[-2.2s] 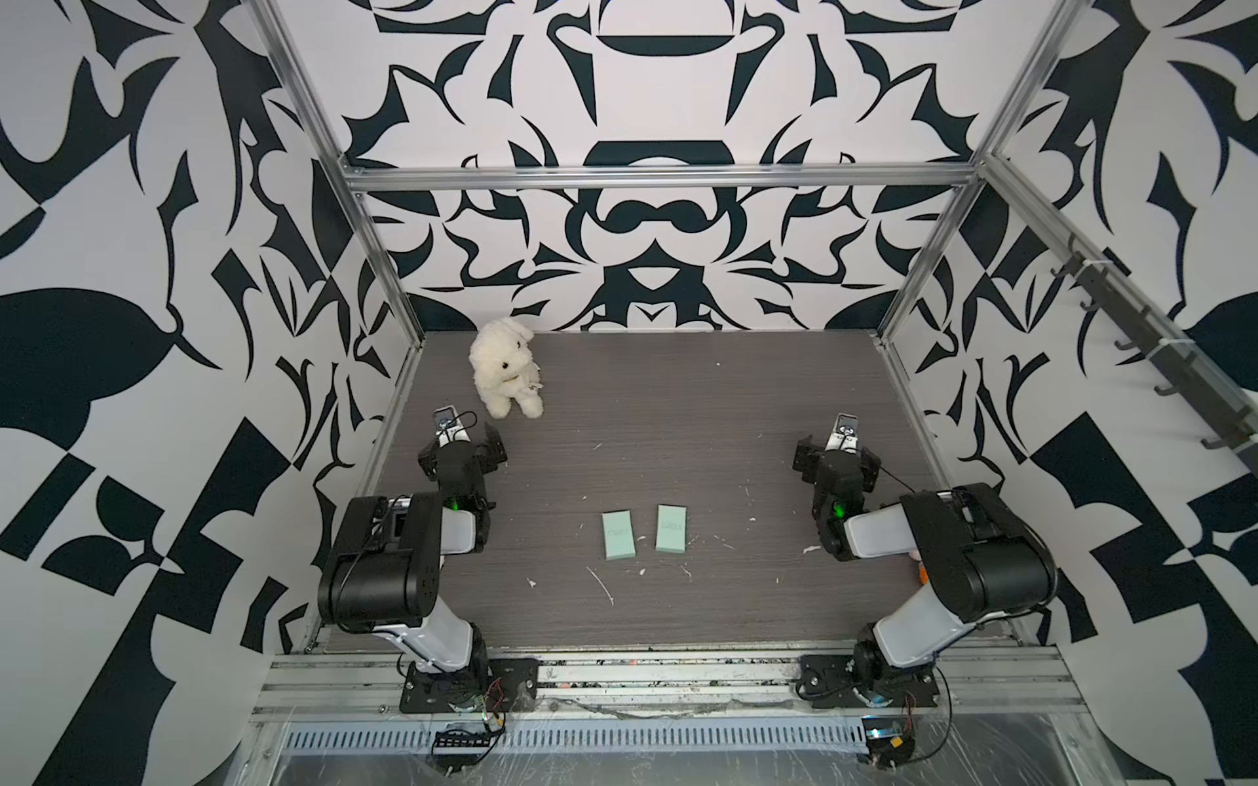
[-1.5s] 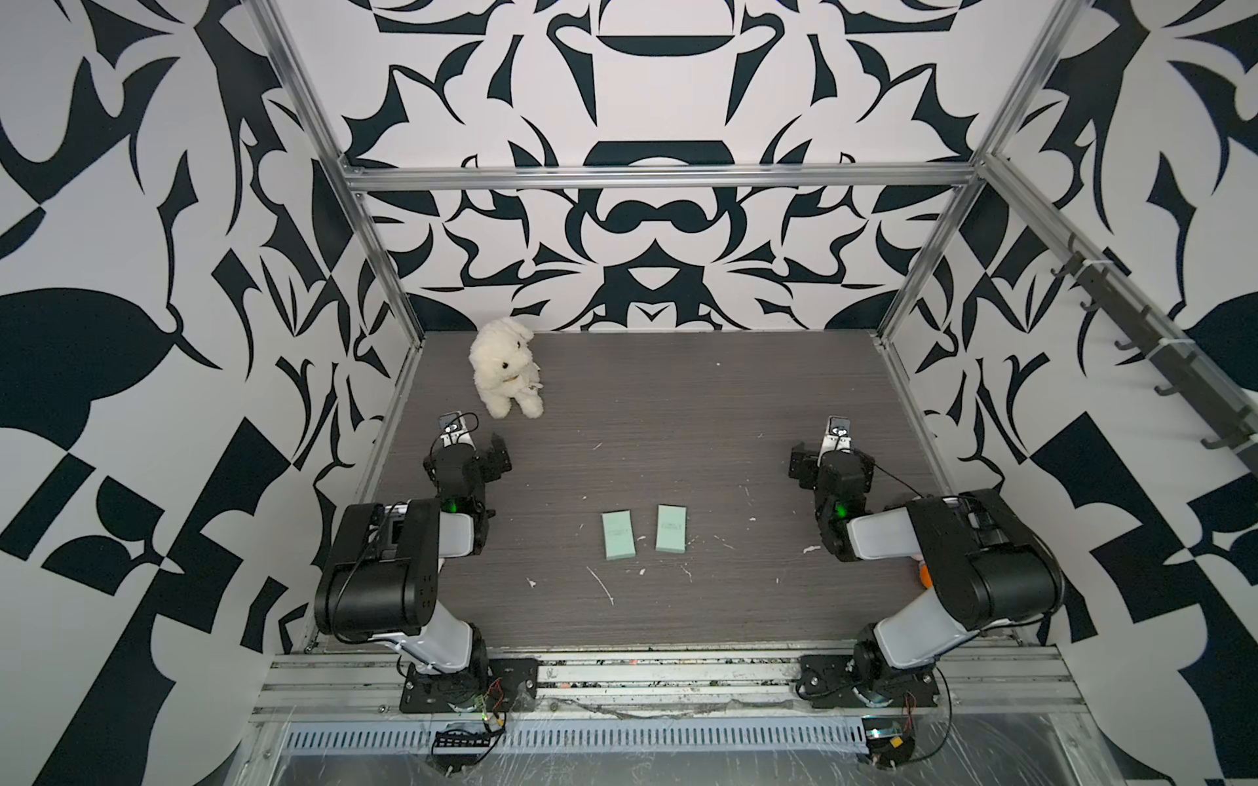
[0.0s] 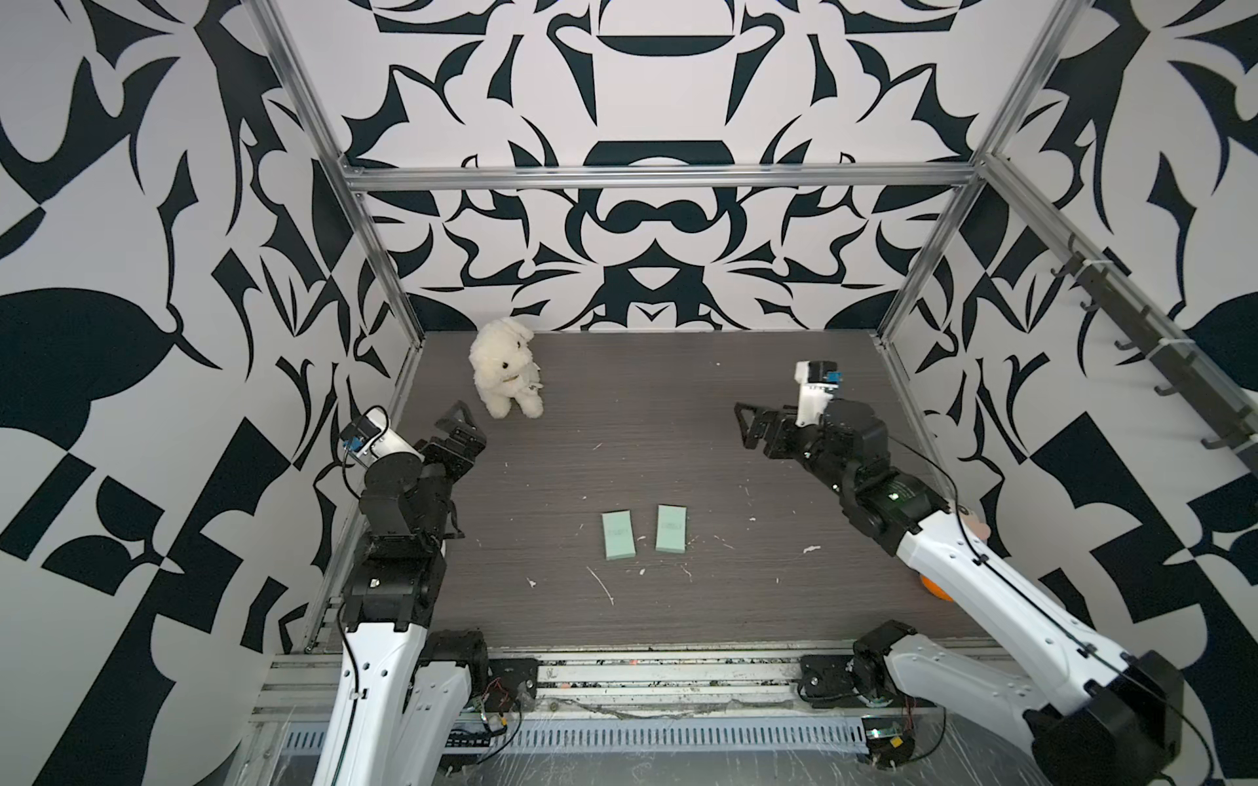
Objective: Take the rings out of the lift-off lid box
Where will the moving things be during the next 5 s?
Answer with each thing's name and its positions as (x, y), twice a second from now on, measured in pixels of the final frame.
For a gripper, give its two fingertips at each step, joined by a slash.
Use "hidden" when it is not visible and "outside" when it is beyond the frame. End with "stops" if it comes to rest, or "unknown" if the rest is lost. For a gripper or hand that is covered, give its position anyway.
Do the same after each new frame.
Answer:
mint green box lid: (670, 527) hidden hidden hidden (670, 527) (670, 527) (675, 524) (680, 520) (688, 514) stops
robot's left gripper: (426, 440)/(465, 404) (460, 490)/(502, 457) (488, 500)/(539, 478) (509, 504)/(563, 490) (518, 507)/(573, 496) (521, 509)/(576, 498) (528, 510)/(583, 502) (568, 514)/(619, 523) (594, 498)/(644, 522) (614, 498)/(645, 551) (637, 506)/(658, 564)
robot's right gripper: (744, 403)/(788, 406) (671, 490)/(723, 478) (654, 519)/(701, 508) (650, 525)/(690, 520) (652, 528)/(689, 524) (654, 525)/(686, 521) (659, 525)/(687, 521) (660, 518)/(687, 515) (672, 508)/(698, 504) stops

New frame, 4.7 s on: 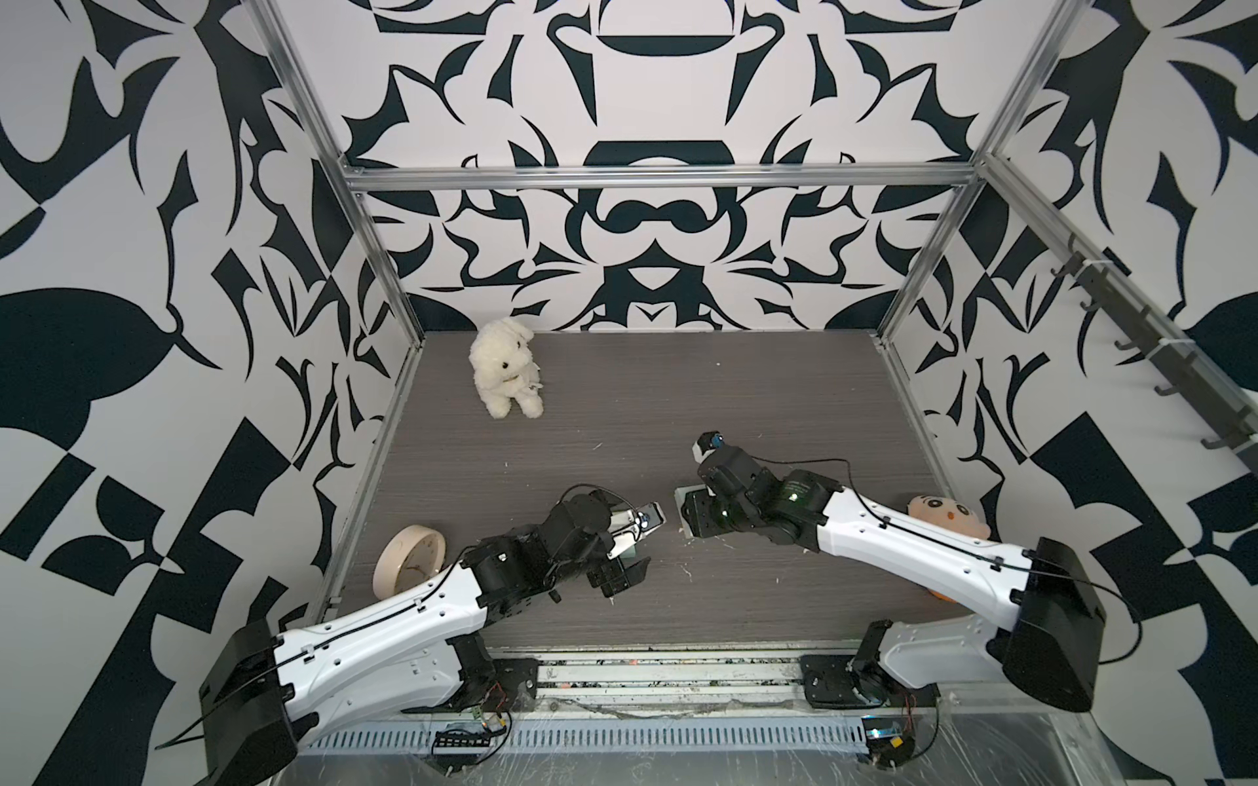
mint green box lid: (694, 511) (691, 518) (687, 521) (682, 521) (676, 523) stops
robot's left gripper: (623, 503)/(648, 559) (643, 501)/(664, 558) (652, 504)/(671, 559) (656, 502)/(677, 556) (656, 500)/(676, 553) (650, 500)/(668, 550) (649, 498)/(668, 549) (651, 502)/(670, 556) (652, 500)/(671, 551) stops
robot's right gripper: (681, 508)/(706, 504) (680, 514)/(704, 509) (676, 518)/(698, 513) (672, 518)/(693, 513) (667, 521)/(687, 514) stops

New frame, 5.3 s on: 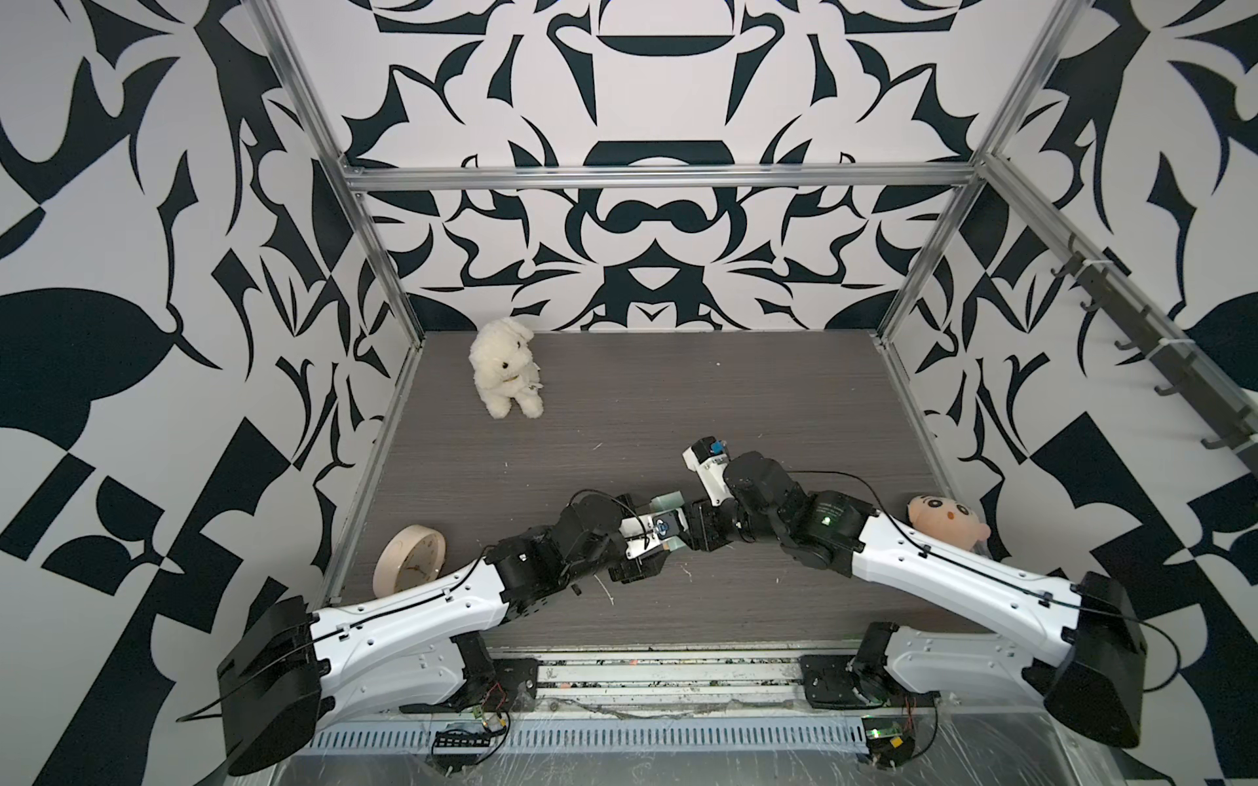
mint green box lid: (670, 519) (678, 519) (713, 510) (758, 503) (772, 511) (777, 512) (779, 513) (769, 519) (769, 519) hidden hidden
tan box base with black insert: hidden (666, 517) (673, 512) (695, 508) (715, 502) (716, 501) (713, 501) (712, 499) (712, 499) (712, 499) hidden
robot's left gripper: (653, 501)/(668, 546) (651, 499)/(667, 542) (653, 499)/(669, 541) (682, 486)/(702, 522) (695, 486)/(718, 518) (692, 487)/(723, 527) (684, 455)/(725, 495) (635, 431)/(688, 460) (575, 438)/(632, 458) (545, 436)/(606, 446) (542, 434)/(603, 443)
robot's right gripper: (663, 520)/(683, 512) (668, 520)/(687, 512) (703, 507)/(725, 499) (748, 499)/(773, 494) (759, 507)/(786, 503) (760, 511)/(787, 509) (770, 507)/(797, 510) (758, 511)/(785, 515) (754, 498)/(790, 503) (700, 518)/(722, 517) (686, 531)/(706, 529)

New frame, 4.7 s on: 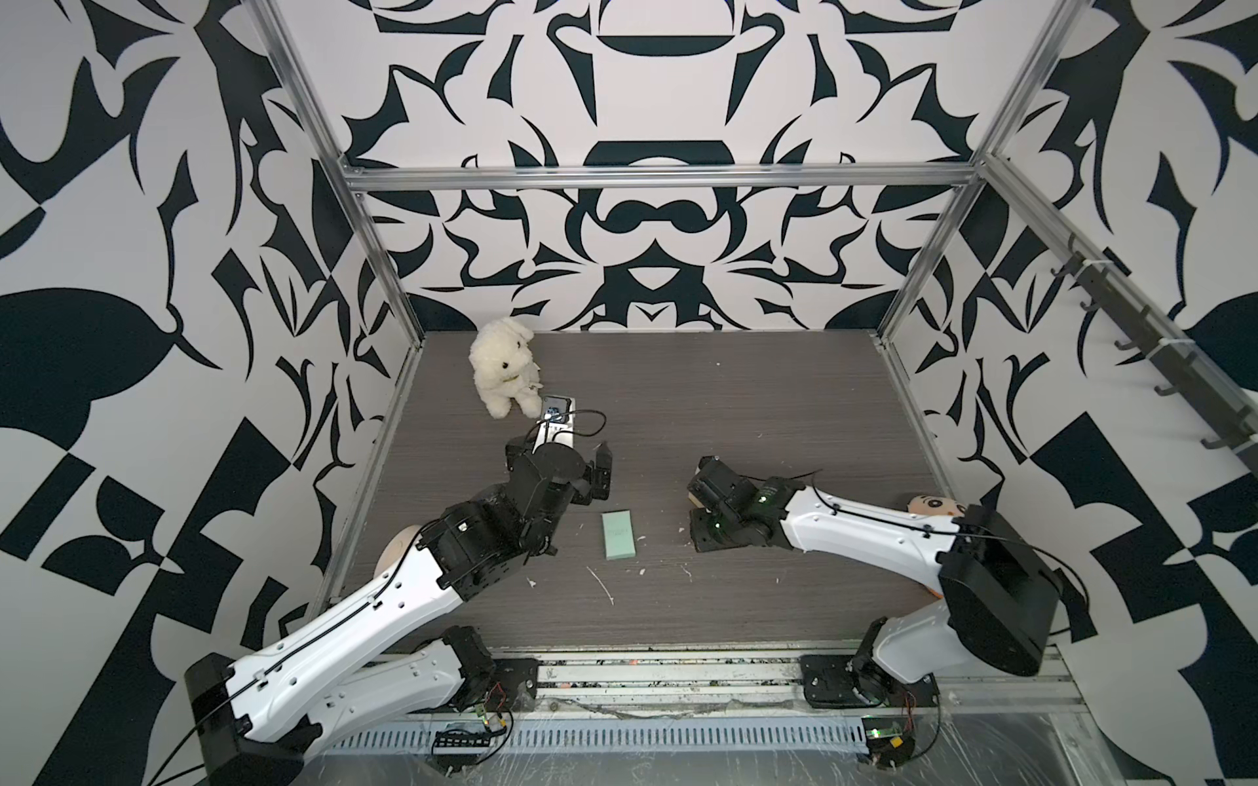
robot's left gripper: (544, 435)/(605, 444) (543, 433)/(604, 442) (544, 433)/(605, 443) (556, 443)/(615, 450) (564, 462)/(621, 459) (569, 475)/(624, 471) (580, 483)/(634, 477) (609, 493)/(659, 486) (636, 496)/(681, 490) (646, 496)/(689, 489) (651, 497)/(692, 489)
robot's right gripper: (690, 530)/(711, 528) (687, 528)/(707, 525) (711, 509)/(731, 509) (723, 494)/(741, 494) (707, 488)/(721, 488) stops

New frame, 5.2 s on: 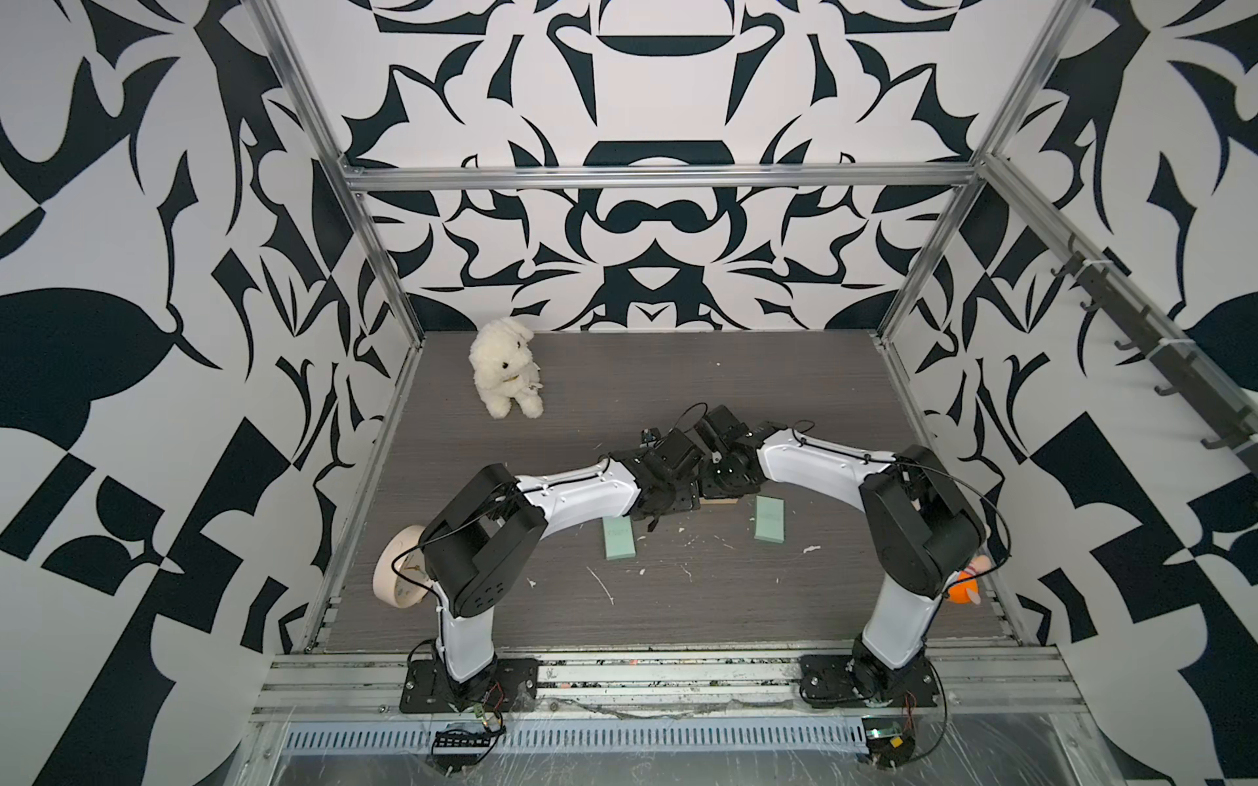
tan box base with black insert: (719, 491) (717, 494) (713, 500) (709, 504) (708, 505) (708, 505) (707, 505) (701, 506) stops
robot's left gripper: (653, 501)/(691, 495) (661, 499)/(697, 491) (669, 502)/(699, 495) (676, 506)/(696, 501) (679, 506)/(695, 502) (681, 504)/(696, 501) (681, 504)/(696, 501) (669, 509)/(684, 505) stops
robot's right gripper: (714, 486)/(717, 486) (711, 492)/(714, 492) (709, 494)/(712, 494) (705, 496)/(708, 496) (706, 497)/(709, 497) (705, 495)/(708, 495) (717, 487)/(719, 487) (731, 488)/(734, 488) (728, 499)/(731, 499) stops

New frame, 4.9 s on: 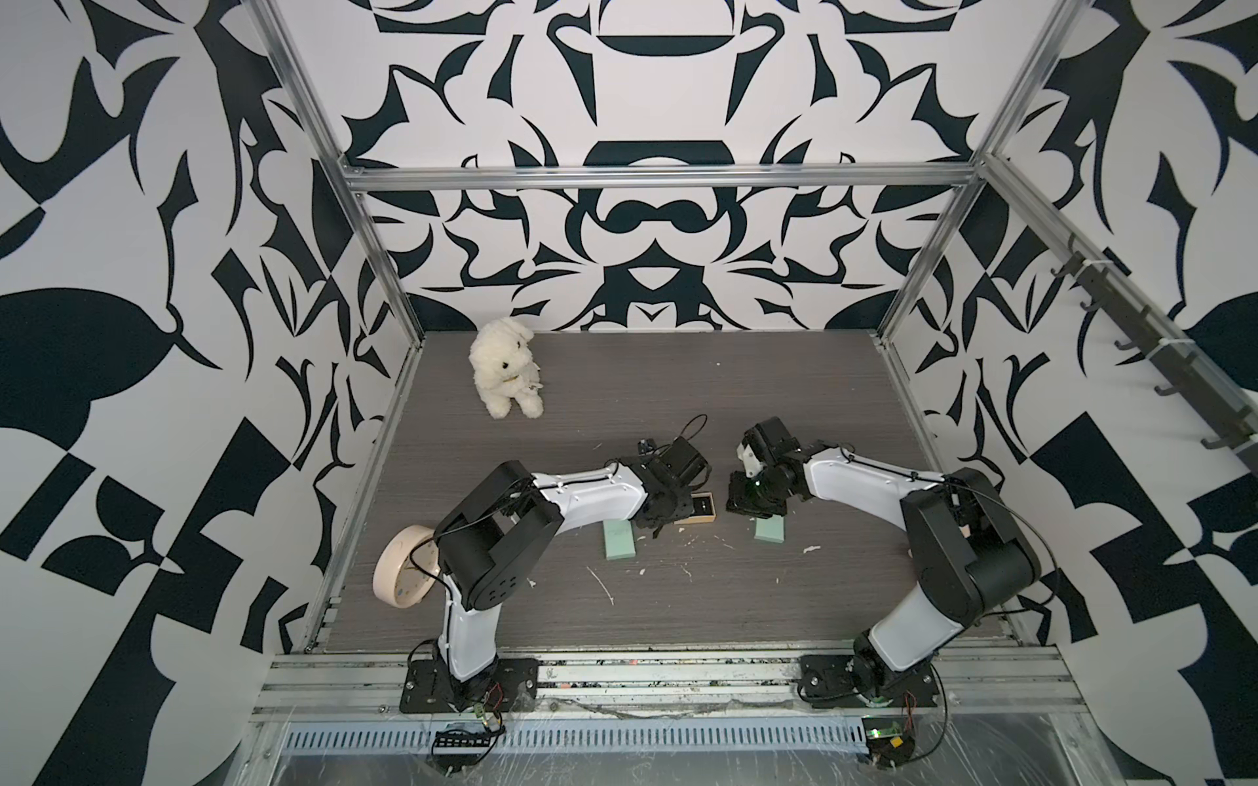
robot's left gripper: (663, 511)/(679, 507) (663, 511)/(679, 507) (663, 511)/(679, 507) (663, 511)/(678, 507) (663, 511)/(678, 507) (663, 511)/(678, 507) (663, 511)/(679, 507) (663, 512)/(678, 507) (663, 511)/(679, 506) (654, 513)/(682, 506) (659, 513)/(705, 500)
robot's right gripper: (728, 504)/(737, 505) (725, 499)/(734, 501) (718, 496)/(727, 498) (718, 498)/(725, 499) (700, 496)/(707, 497) (698, 504)/(704, 504) (701, 501)/(702, 501) (701, 494)/(702, 494) (719, 493)/(720, 493) (736, 516)/(737, 517) (732, 515)/(734, 516)

